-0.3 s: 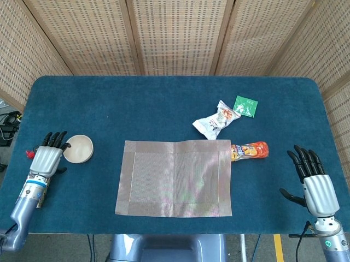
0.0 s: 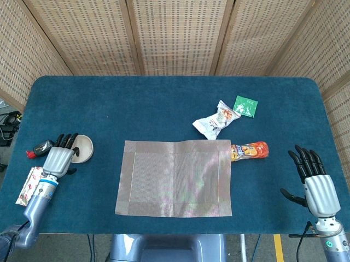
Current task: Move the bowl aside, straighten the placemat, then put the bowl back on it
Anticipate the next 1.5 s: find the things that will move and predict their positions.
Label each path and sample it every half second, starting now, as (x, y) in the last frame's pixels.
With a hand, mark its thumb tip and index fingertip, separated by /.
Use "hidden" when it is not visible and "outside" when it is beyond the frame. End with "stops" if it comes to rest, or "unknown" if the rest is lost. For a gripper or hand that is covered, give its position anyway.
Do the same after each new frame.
cream bowl: (78, 149) (78, 149) (97, 149) (141, 168)
left robot hand: (76, 170)/(78, 155) (80, 152)/(81, 132) (97, 151)/(101, 130) (141, 170)/(150, 150)

